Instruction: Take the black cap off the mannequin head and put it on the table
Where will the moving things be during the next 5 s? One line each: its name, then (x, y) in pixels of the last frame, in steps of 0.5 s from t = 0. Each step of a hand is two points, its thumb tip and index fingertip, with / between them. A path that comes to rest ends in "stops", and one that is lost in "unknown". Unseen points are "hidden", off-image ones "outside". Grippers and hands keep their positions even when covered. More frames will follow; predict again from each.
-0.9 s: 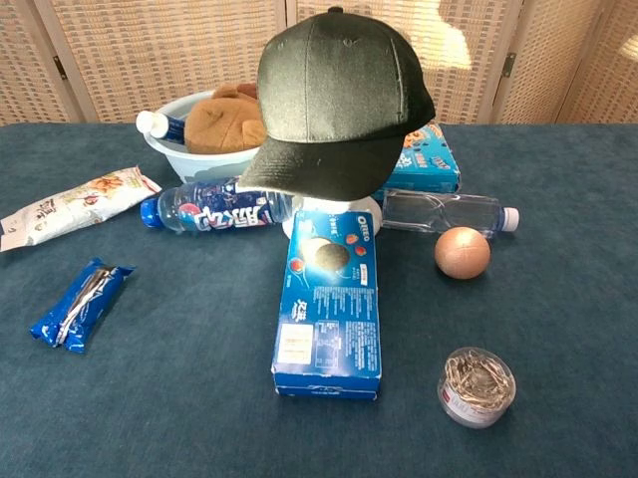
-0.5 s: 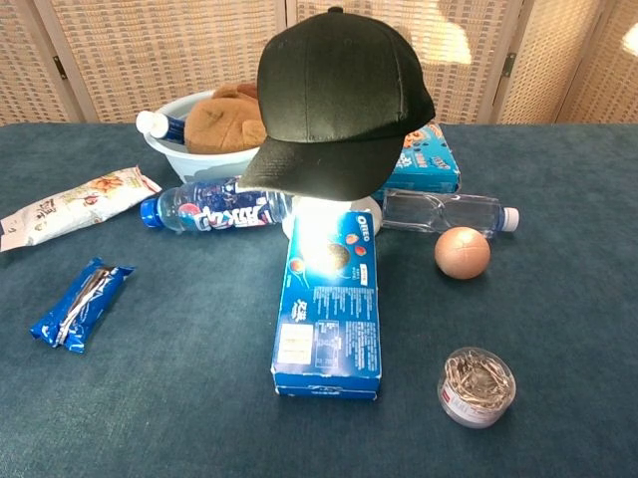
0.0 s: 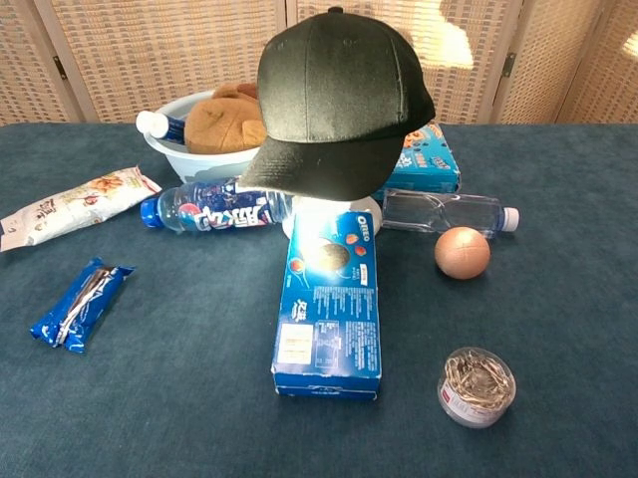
black baseball cap: (338, 106) (338, 106) (338, 106) (338, 106) (338, 106) (338, 106) (340, 104) (342, 91) (339, 64) (317, 46) (269, 20)
five-fingered robot hand: outside (0, 203)/(36, 118) (125, 234)/(166, 160) (217, 223)/(260, 151) (268, 214)/(306, 150) (297, 206)/(328, 148) (312, 195)/(337, 145) (316, 167)/(332, 135) (309, 112)/(318, 84) (302, 38)/(299, 8) outside

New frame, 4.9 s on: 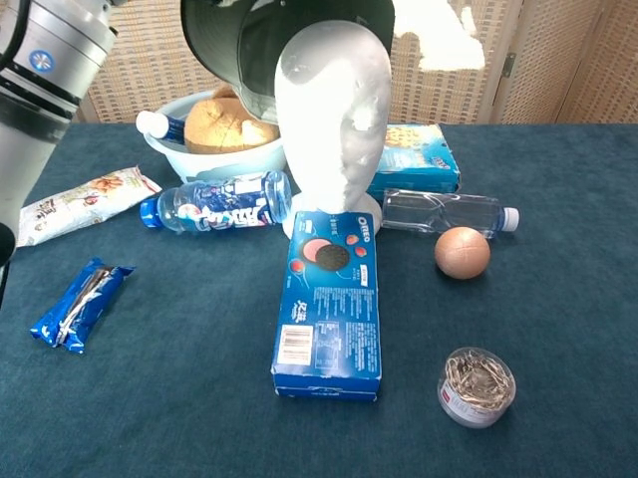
black baseball cap: (287, 24) (195, 5) (92, 26) (45, 75) (53, 136) (75, 171) (79, 187) (65, 198) (56, 216) (52, 228) (52, 228)
five-fingered robot hand: outside outside outside outside (0, 144)/(11, 125) (50, 195)/(60, 180) (69, 233)/(114, 188) (14, 251)/(82, 181) (0, 258)/(40, 181) (0, 262)/(17, 181) outside

